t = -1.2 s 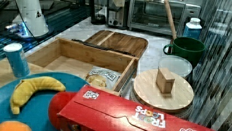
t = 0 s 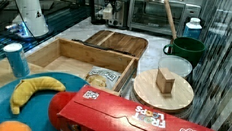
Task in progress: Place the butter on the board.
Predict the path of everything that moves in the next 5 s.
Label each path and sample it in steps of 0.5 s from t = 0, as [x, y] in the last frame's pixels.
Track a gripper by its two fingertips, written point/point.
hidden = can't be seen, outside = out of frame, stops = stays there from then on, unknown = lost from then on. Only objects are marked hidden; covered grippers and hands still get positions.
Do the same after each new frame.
stick of butter: [108, 12] [105, 17] [101, 22] [101, 28] [104, 34] [105, 37] stops
black robot gripper: [103, 12]/[113, 13] [100, 17]/[110, 18] [97, 22]/[107, 24] [97, 27]/[107, 28] [100, 31]/[110, 32] [99, 30]/[114, 33] [99, 29]/[116, 32] stops

